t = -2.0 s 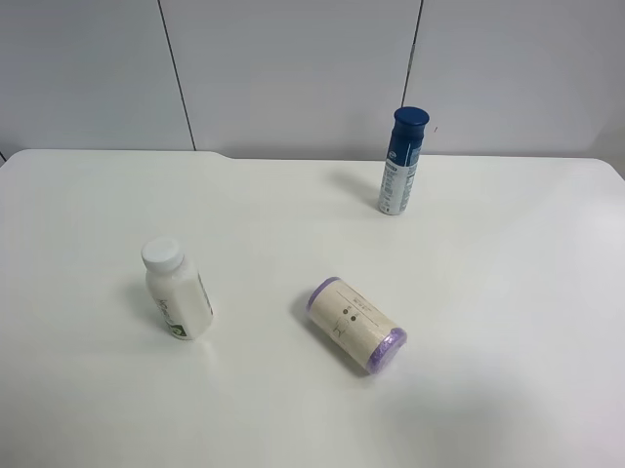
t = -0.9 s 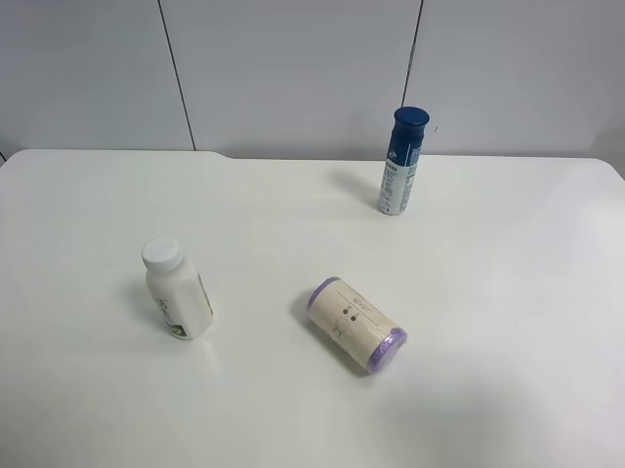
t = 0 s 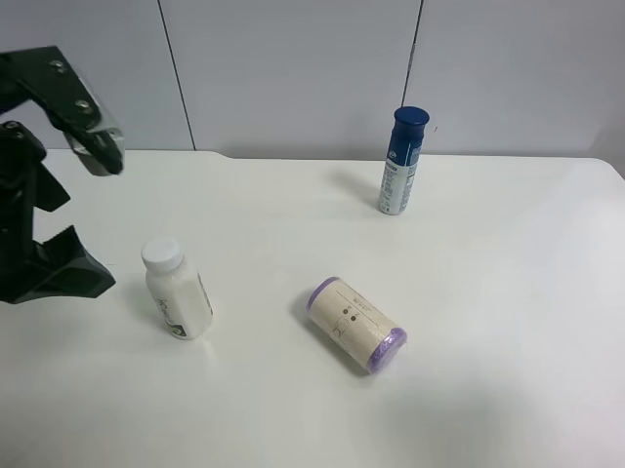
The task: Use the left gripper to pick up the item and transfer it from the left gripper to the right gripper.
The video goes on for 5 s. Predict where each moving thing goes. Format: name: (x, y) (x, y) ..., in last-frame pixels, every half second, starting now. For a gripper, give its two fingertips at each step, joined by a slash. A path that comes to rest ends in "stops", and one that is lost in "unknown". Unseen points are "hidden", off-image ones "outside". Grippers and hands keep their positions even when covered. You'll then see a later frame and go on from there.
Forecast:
white plastic bottle: (178, 292) (178, 292) (178, 292) (178, 292) (178, 292) (178, 291) (174, 289) (164, 290) (171, 258) (199, 236) (232, 226)
left gripper: (114, 283)/(69, 199) (163, 295)/(152, 258) (188, 300)/(186, 267) (204, 313)/(205, 284) (210, 317)/(217, 290) (202, 309)/(208, 278) (202, 310)/(202, 273) (192, 305)/(194, 270) (198, 257)/(201, 224) (216, 238)/(223, 190) (247, 228)/(246, 172)

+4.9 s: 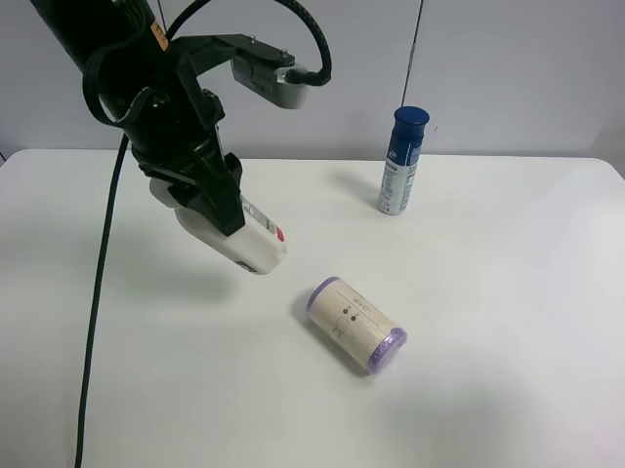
white plastic bottle: (224, 226) (277, 226) (315, 206) (341, 191) (348, 187) (348, 187) (342, 202) (340, 218) (336, 225) (329, 227) (326, 226)
left gripper: (239, 228)/(241, 174) (286, 227)/(273, 161) (320, 207)/(303, 152) (344, 194)/(322, 140) (352, 191)/(327, 135) (352, 191)/(327, 135) (343, 211)/(327, 148) (334, 230)/(331, 161) (329, 238)/(331, 167) stops
right gripper: outside outside outside outside outside outside outside (533, 239)/(605, 174) (445, 266)/(499, 183) (377, 282)/(422, 193) (340, 283)/(385, 198)

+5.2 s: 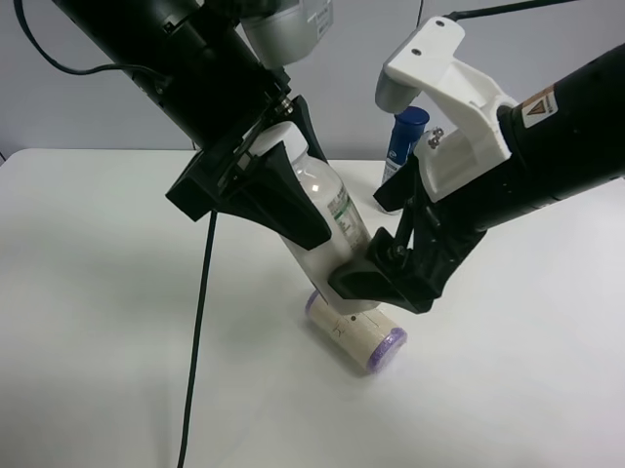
white plastic bottle: (325, 225) (328, 224) (337, 220) (343, 214) stops
left gripper: (326, 240)/(327, 167) (329, 239)/(329, 165) (342, 233)/(339, 159) (349, 228)/(345, 154) (353, 222)/(349, 151) (354, 224)/(353, 152) (353, 231)/(358, 154) (345, 222)/(346, 138) (272, 167)/(275, 63) outside outside
right gripper: (330, 283)/(376, 199) (314, 278)/(358, 189) (312, 279)/(354, 185) (318, 279)/(357, 189) (327, 273)/(360, 199) stops

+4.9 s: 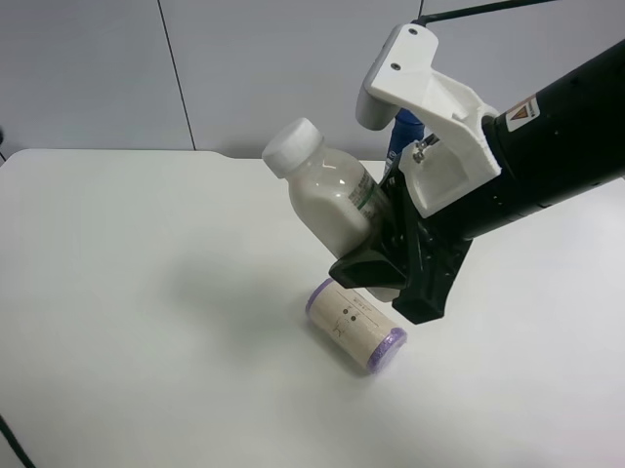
white plastic bottle: (346, 213) (346, 212) (343, 204) (341, 202) (353, 196) (389, 184) (460, 169) (521, 171) (496, 214) (470, 239) (463, 264)
right gripper: (331, 273)/(362, 201) (330, 272)/(361, 200) (328, 265)/(359, 193) (325, 263)/(358, 191) (328, 254)/(363, 187) (357, 235)/(388, 176) (420, 202)/(448, 159) (476, 192)/(503, 161) (463, 240)/(455, 215) (445, 267)/(431, 245) (440, 289)/(425, 266)

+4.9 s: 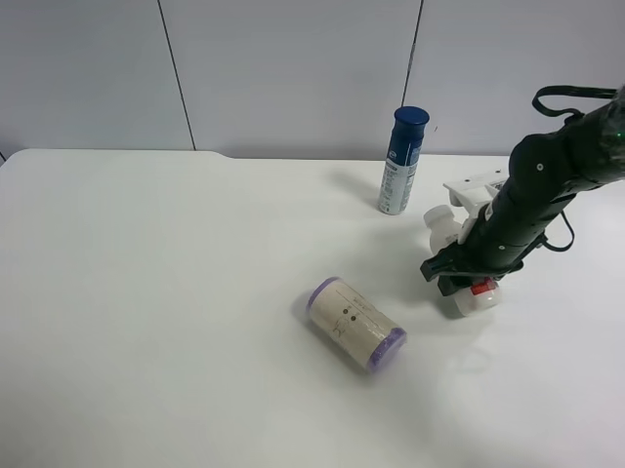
white plastic bottle: (462, 261) (470, 277) (472, 285) stops
right gripper: (440, 288)/(424, 267) (437, 298)/(430, 260) (445, 279)/(440, 239) (471, 252)/(473, 206) outside outside outside outside outside outside outside

